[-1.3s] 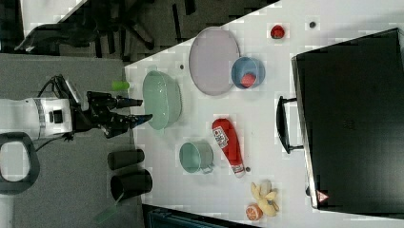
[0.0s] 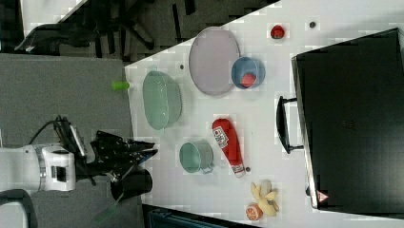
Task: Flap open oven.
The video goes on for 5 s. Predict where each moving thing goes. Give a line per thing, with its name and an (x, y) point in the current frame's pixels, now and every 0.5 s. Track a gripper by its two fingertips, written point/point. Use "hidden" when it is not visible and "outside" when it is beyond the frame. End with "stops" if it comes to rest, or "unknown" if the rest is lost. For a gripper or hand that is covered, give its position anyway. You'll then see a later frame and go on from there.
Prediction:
robot gripper: (158, 151)/(155, 144) (185, 147)/(181, 142) (218, 140)/(213, 136) (254, 135)/(251, 131) (291, 129)/(289, 126) (299, 128)/(297, 125) (295, 126)/(293, 123) (284, 124)/(282, 121) (274, 126)/(273, 123) (272, 128)/(271, 125) (268, 128)/(267, 125)

